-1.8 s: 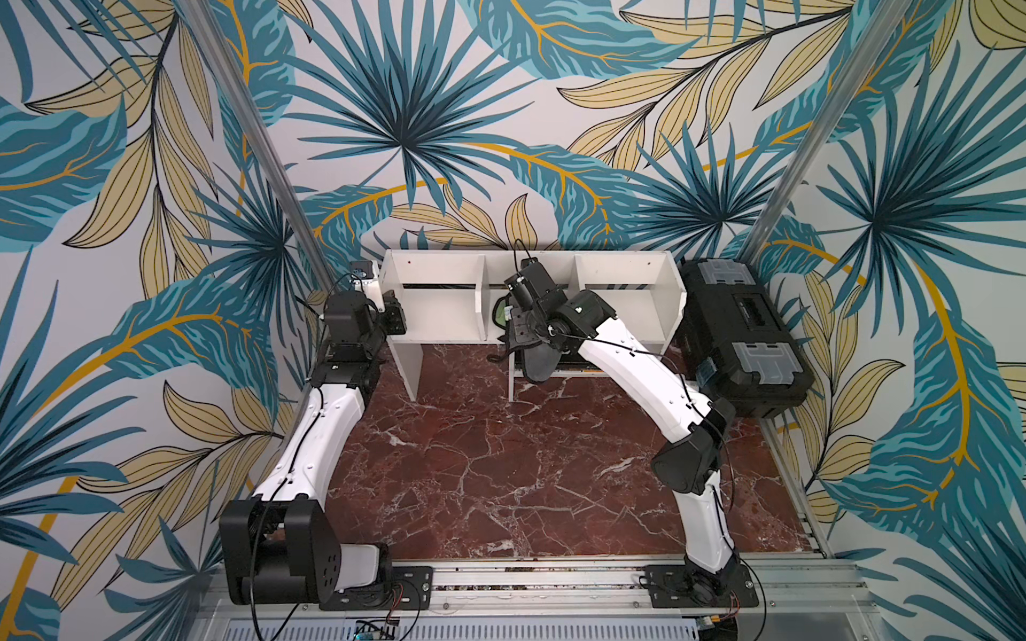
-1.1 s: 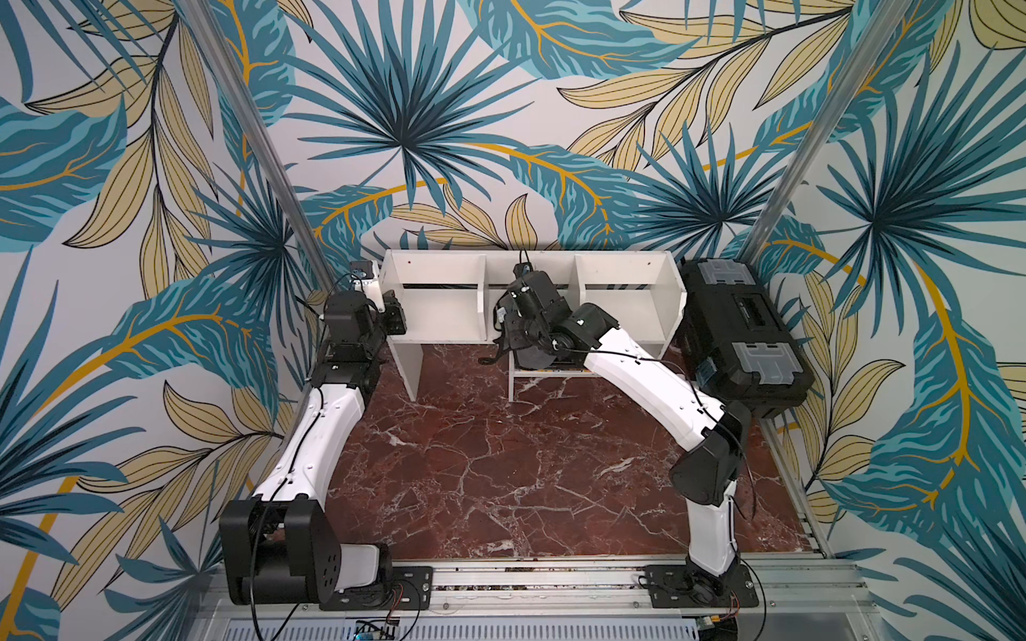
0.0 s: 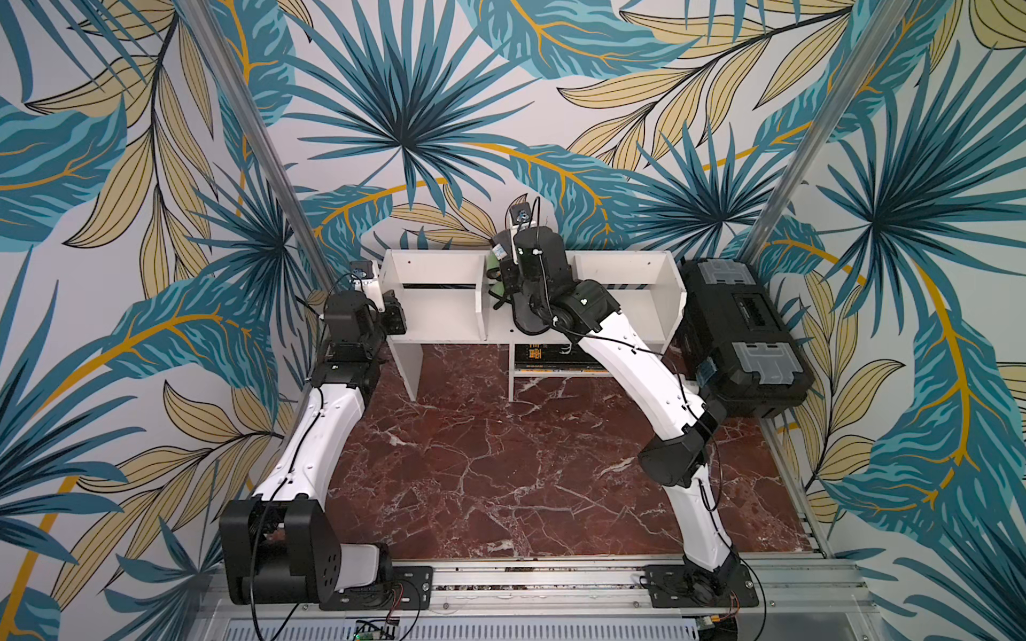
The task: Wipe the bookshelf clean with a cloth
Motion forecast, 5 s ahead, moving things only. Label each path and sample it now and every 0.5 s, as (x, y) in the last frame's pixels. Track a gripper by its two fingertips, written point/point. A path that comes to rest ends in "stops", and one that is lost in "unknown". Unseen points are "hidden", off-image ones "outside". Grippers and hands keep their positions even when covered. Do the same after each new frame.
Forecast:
gray and green cloth: (519, 293) (542, 311) (541, 322) (539, 306) (524, 296) (520, 296) (504, 292) (438, 254) (437, 271) (447, 296) (445, 305)
left gripper: (382, 298)/(394, 295) (382, 298)/(394, 295) (382, 298)/(395, 295) (368, 279)/(394, 274) (395, 239)/(436, 256) (477, 266)/(500, 309) (479, 277)/(494, 297) (431, 252)/(439, 258) (435, 262)/(445, 267) (445, 291)/(455, 295) (444, 300)/(454, 303)
right gripper: (505, 276)/(511, 269) (524, 293)/(531, 287) (526, 309)/(531, 301) (538, 288)/(541, 281) (531, 278)/(534, 271) (530, 274)/(537, 267) (528, 271)/(553, 261) (610, 275)/(627, 249) (669, 300)/(686, 271) (666, 297)/(686, 287) (668, 298)/(685, 292)

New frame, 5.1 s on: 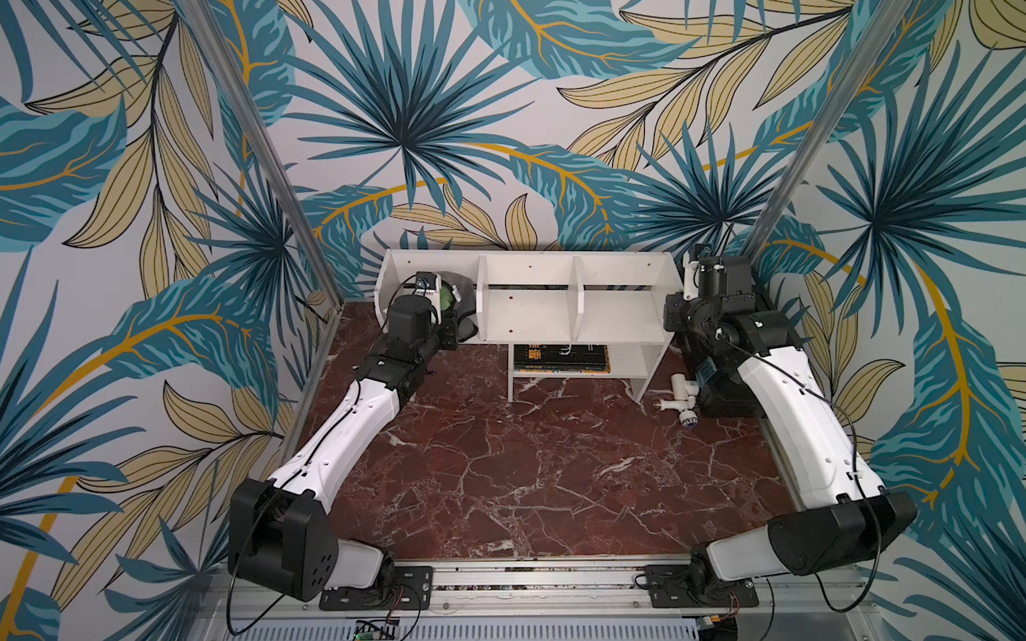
gray and green cloth: (444, 306) (436, 306) (432, 290) (403, 267) (422, 305) (444, 300) (417, 306) (447, 306) (449, 269) (436, 258) (468, 252)
left gripper: (444, 301)/(454, 304) (434, 298)/(444, 301) (427, 285)/(436, 287) (398, 263)/(407, 264) (417, 300)/(427, 302) (441, 296)/(451, 299) (408, 302)/(417, 304) (440, 303)/(450, 306) (447, 263)/(457, 264) (433, 244)/(442, 246) (471, 239)/(481, 242)

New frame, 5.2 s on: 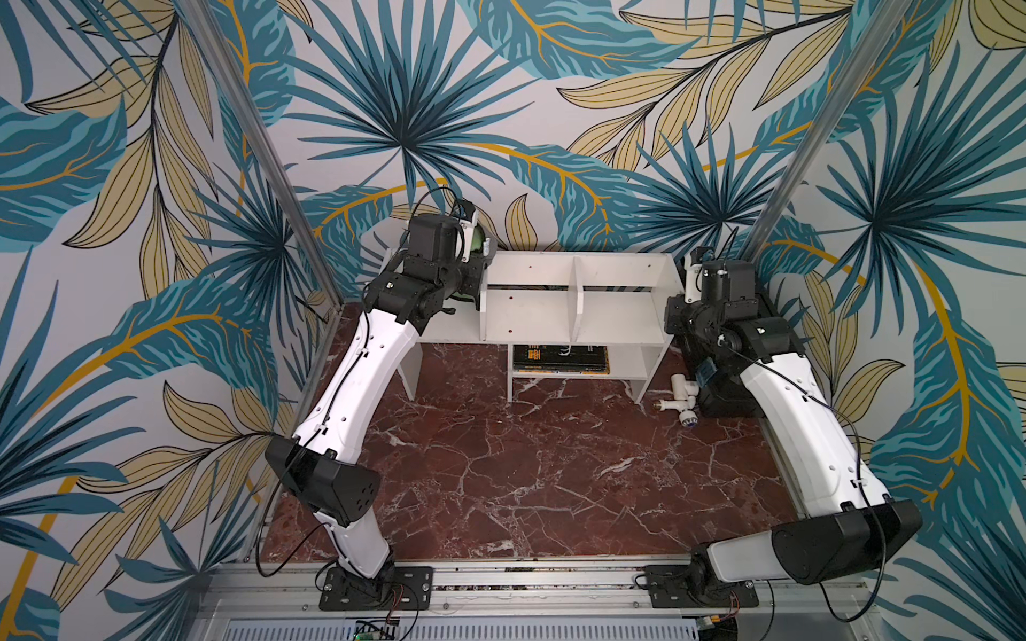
gray and green cloth: (470, 253) (453, 283) (451, 302) (417, 266) (435, 243) (504, 232) (546, 263) (551, 296) (542, 299) (546, 301) (548, 307)
left gripper: (470, 248)/(479, 252) (452, 277)/(462, 280) (450, 296)/(460, 299) (409, 256)/(418, 258) (428, 234)/(438, 235) (498, 232)/(508, 235) (544, 263)/(553, 267) (552, 293)/(560, 298) (541, 293)/(550, 298) (547, 296)/(555, 300) (552, 303)/(560, 307)

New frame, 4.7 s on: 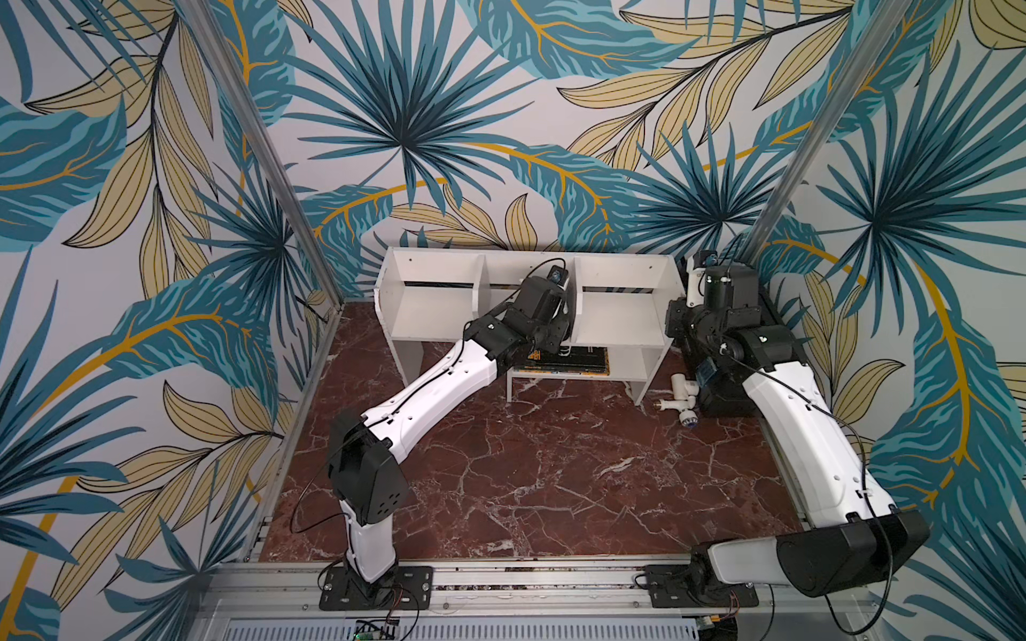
gray and green cloth: (553, 308) (545, 306) (587, 237) (601, 292) (606, 312) (596, 317) (587, 316) (624, 287) (616, 314) (627, 311) (622, 349)
left gripper: (558, 304)/(566, 309) (548, 301)/(556, 306) (579, 242)/(587, 247) (592, 294)/(599, 300) (585, 308)/(590, 316) (568, 309)/(571, 317) (563, 274)/(567, 317) (385, 237)/(410, 228) (383, 293)/(409, 288) (386, 295)/(402, 292) (386, 298)/(402, 295)
right gripper: (670, 303)/(686, 298) (670, 303)/(686, 298) (670, 303)/(686, 298) (669, 303)/(689, 298) (656, 294)/(682, 289) (617, 315)/(636, 291) (600, 314)/(606, 308) (630, 280)/(635, 272) (616, 309)/(620, 301) (628, 304)/(635, 296) (628, 349)/(633, 340)

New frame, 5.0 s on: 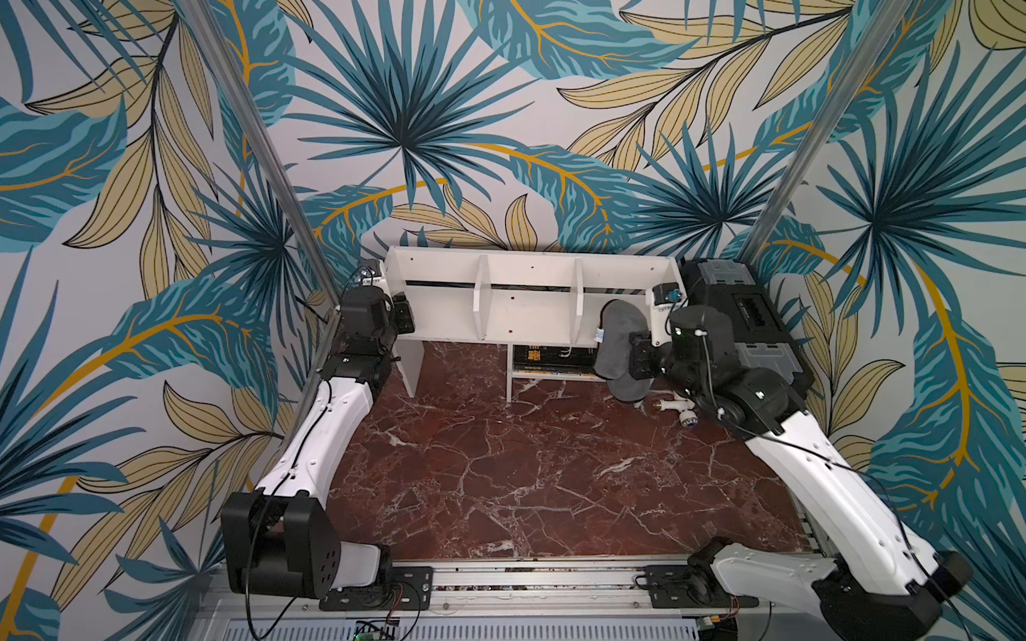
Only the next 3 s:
gray and green cloth: (622, 349) (548, 450) stops
left gripper: (386, 298)/(402, 295) (385, 301)/(404, 298) (380, 344)/(416, 341) (374, 377)/(419, 371) (355, 379)/(412, 370) (363, 383)/(420, 378) (369, 386)/(425, 383)
right gripper: (628, 349)/(633, 340) (555, 442)/(559, 433) (550, 441)/(566, 425) (623, 422)/(664, 416) (669, 411)/(727, 419) (655, 402)/(714, 404) (646, 396)/(705, 396)

